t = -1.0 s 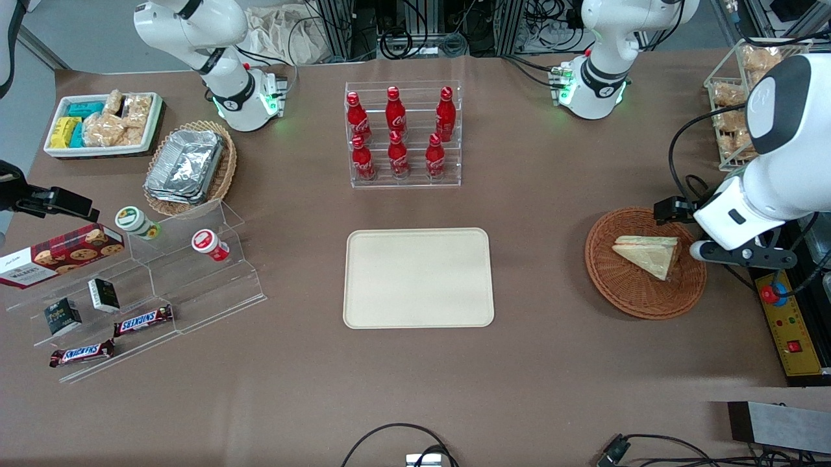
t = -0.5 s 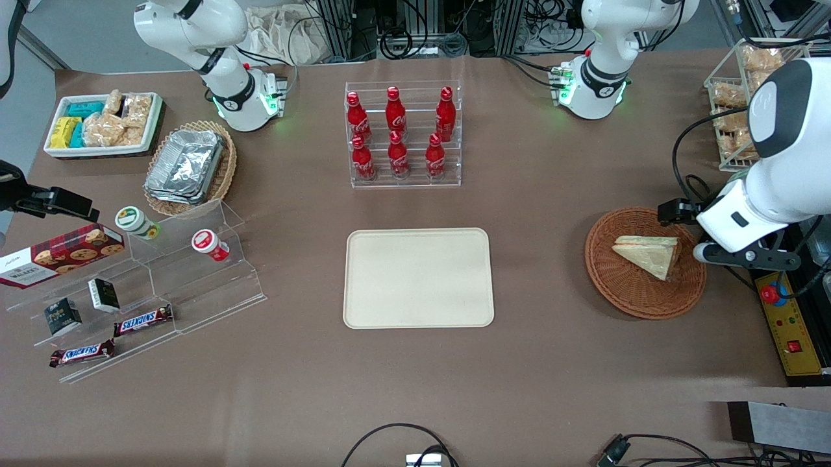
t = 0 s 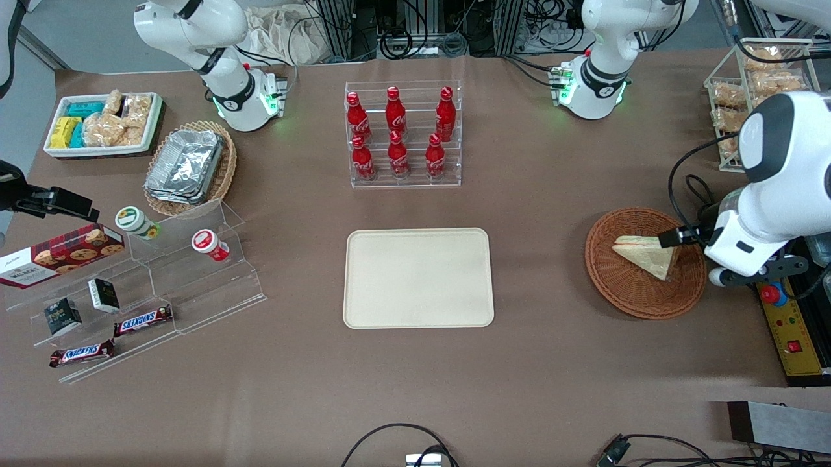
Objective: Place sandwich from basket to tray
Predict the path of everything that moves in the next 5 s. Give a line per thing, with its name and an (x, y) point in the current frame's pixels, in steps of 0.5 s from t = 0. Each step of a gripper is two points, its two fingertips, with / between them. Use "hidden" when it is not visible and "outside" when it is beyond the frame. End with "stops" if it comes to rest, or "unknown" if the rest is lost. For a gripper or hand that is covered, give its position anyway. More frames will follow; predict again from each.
triangular wrapped sandwich: (651, 254) (651, 254) (649, 254) (648, 254) (645, 254) (645, 253) (616, 253) (572, 253) (503, 253) (479, 265) (476, 273)
gripper: (666, 241)/(712, 232) (672, 262)/(706, 243) (665, 259)/(689, 233) (655, 255)/(676, 227) (648, 265)/(665, 236) (652, 265)/(661, 250) (670, 256)/(677, 250) (625, 259)/(635, 257) (496, 261)/(504, 261) (472, 272)/(480, 272) (463, 280)/(490, 279)

